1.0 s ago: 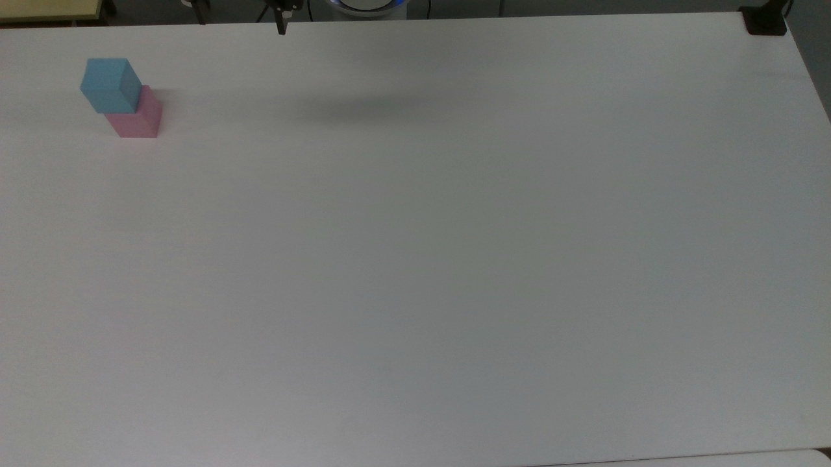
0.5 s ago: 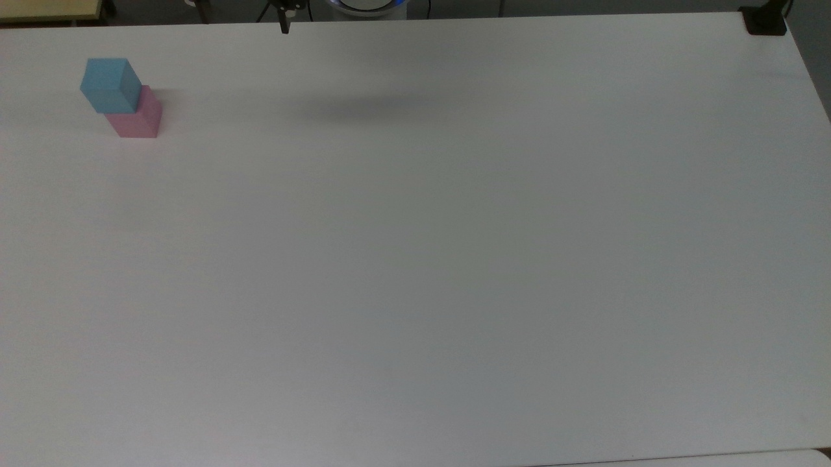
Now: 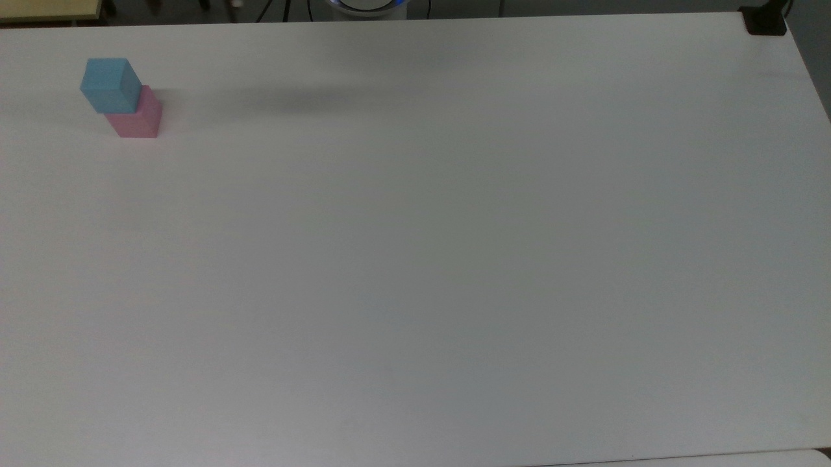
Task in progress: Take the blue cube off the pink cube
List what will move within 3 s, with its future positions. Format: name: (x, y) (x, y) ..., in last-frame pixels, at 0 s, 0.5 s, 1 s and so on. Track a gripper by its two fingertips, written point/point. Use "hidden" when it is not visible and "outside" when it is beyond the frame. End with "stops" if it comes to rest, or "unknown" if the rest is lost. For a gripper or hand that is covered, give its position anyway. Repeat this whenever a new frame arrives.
blue cube: (112, 86) (112, 86) (112, 86) (113, 86) (106, 84) (90, 131) (115, 231)
gripper: (160, 10)/(231, 18) (85, 50)/(148, 61) (74, 74)/(136, 80) (84, 87)/(144, 92) (94, 95)/(131, 98) (75, 137)/(114, 142) (96, 239)/(134, 244)

